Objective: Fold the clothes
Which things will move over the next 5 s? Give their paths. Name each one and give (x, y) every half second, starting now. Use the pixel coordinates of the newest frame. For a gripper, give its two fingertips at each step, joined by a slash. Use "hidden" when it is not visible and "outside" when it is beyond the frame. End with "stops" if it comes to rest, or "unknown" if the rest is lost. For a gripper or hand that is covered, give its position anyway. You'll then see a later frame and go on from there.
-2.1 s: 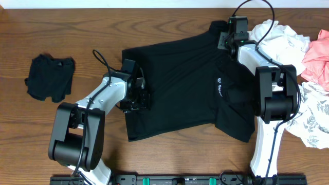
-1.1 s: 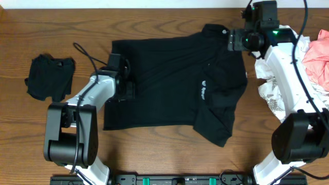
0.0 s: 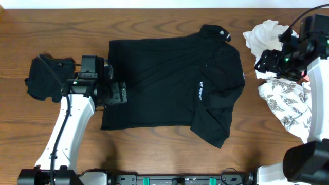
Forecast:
robot's left gripper: (103, 100)/(125, 96) (101, 124)/(123, 119) (103, 130)/(124, 124) (112, 129)/(121, 126) (103, 129)/(117, 125) (102, 129)/(116, 124) (101, 130)/(117, 124) (101, 129)/(118, 122) (101, 129)/(118, 122) (99, 130)/(120, 121) (102, 133)/(118, 124)
robot's right gripper: (254, 68)/(275, 74) (235, 99)/(251, 105) (225, 114)/(241, 120) (225, 113)/(240, 119) (225, 112)/(240, 118) (224, 113)/(239, 119) (222, 126)/(235, 131) (224, 130)/(231, 134) (223, 129)/(224, 129) stops

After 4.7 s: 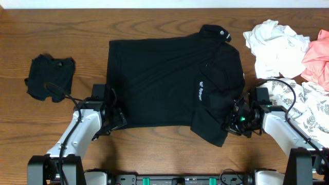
black polo shirt: (175, 83) (175, 83) (174, 79) (173, 75) (173, 70) (174, 66) stops
robot's left gripper: (99, 133)/(120, 123) (107, 130)/(118, 125) (113, 127)/(114, 127) (109, 120)/(110, 119) (108, 101)/(108, 100) (105, 85)/(105, 85) (106, 81)/(106, 81) (104, 86)/(114, 80) (106, 86)/(121, 78) (119, 95)/(135, 90) (122, 96)/(139, 92)
robot's right gripper: (222, 128)/(222, 128) (222, 127)/(222, 127) (221, 126)/(221, 126) (220, 92)/(220, 92) (223, 84)/(223, 84) (229, 74)/(229, 75) (227, 72)/(227, 72) (229, 70)/(229, 70) (229, 69)/(232, 70) (231, 71)/(234, 72) (229, 88)/(231, 88)

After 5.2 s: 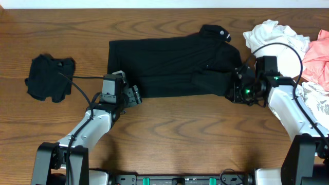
robot's right gripper: (227, 95)/(229, 96) (221, 94)/(227, 94) (219, 91)/(225, 91) (221, 89)/(221, 89) (211, 74)/(211, 74) (217, 62)/(219, 62) (217, 68)/(220, 69) (201, 70)/(201, 70) (196, 72)/(196, 72) (199, 74)/(203, 77) (195, 72)/(201, 76)

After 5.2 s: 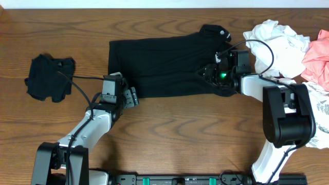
black polo shirt: (175, 65) (177, 66) (178, 66) (178, 66) (178, 66) (178, 66) (177, 67) (177, 67) (177, 68) (178, 69) (181, 71)
robot's left gripper: (117, 98)/(134, 94) (115, 93)/(133, 90) (118, 87)/(136, 84) (122, 90)/(139, 87) (121, 88)/(138, 86) (113, 90)/(130, 86) (111, 92)/(131, 88) (104, 83)/(126, 78) (104, 87)/(127, 83) stops
robot's right gripper: (197, 74)/(203, 78) (201, 77)/(209, 79) (216, 75)/(226, 75) (220, 83)/(230, 84) (224, 87)/(234, 88) (230, 88)/(241, 90) (230, 91)/(240, 93) (234, 70)/(246, 72) (227, 74)/(238, 76) (225, 89)/(234, 91) (225, 92)/(234, 94)

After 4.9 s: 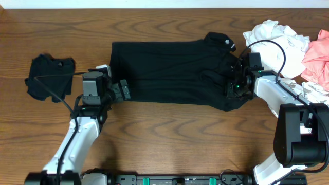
black polo shirt: (181, 71) (181, 71) (180, 73) (178, 81) (177, 89) (176, 96) stops
robot's left gripper: (105, 88)/(128, 84) (111, 88)/(131, 84) (112, 94)/(131, 90) (105, 110)/(125, 105) (102, 111)/(124, 105) (104, 120)/(122, 114) (106, 124)/(124, 118) (108, 124)/(124, 117) (108, 119)/(124, 111) (112, 117)/(120, 113) (115, 112)/(115, 112)
robot's right gripper: (225, 93)/(234, 94) (225, 92)/(234, 94) (222, 96)/(231, 98) (223, 110)/(231, 112) (228, 113)/(235, 116) stops

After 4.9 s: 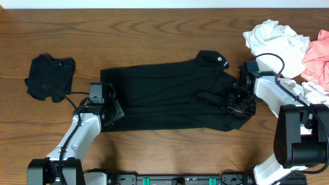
robot's left gripper: (115, 113)/(116, 113) (106, 101)/(112, 98) (109, 108)/(116, 104) (114, 117)/(114, 117) (116, 115)/(118, 114) (116, 110)/(118, 110) (116, 119)/(117, 119) stops
robot's right gripper: (228, 112)/(236, 115) (228, 112)/(236, 115) (228, 112)/(236, 115) (228, 112)/(236, 114) (228, 112)/(236, 114) (228, 112)/(236, 114) (229, 104)/(238, 105) (188, 95)/(197, 90) (152, 120)/(159, 112) (150, 120)/(157, 113) (152, 122)/(159, 116)

